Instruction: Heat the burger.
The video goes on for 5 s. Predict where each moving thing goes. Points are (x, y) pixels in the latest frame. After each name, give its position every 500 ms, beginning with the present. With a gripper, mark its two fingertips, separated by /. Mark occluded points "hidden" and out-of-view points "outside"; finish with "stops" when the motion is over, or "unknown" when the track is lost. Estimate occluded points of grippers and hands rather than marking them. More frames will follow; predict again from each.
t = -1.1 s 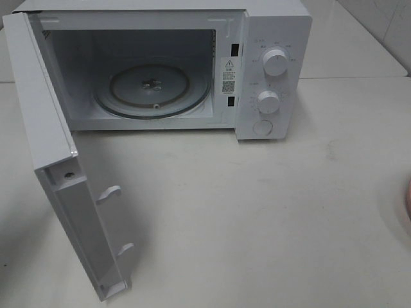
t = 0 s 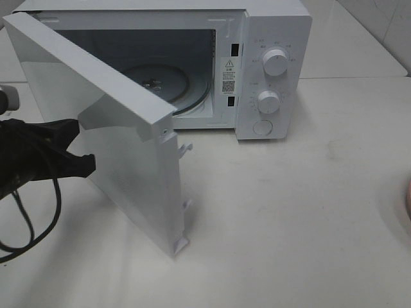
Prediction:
white microwave door: (101, 128) (123, 100) (130, 84) (130, 77) stops
black robot gripper: (94, 164)/(78, 126) (146, 120)/(116, 91) (183, 95)/(147, 71) (207, 86)/(170, 66) (217, 103)/(185, 83) (230, 138)/(211, 118) (214, 169)/(203, 143) (103, 166)/(86, 126) outside outside outside

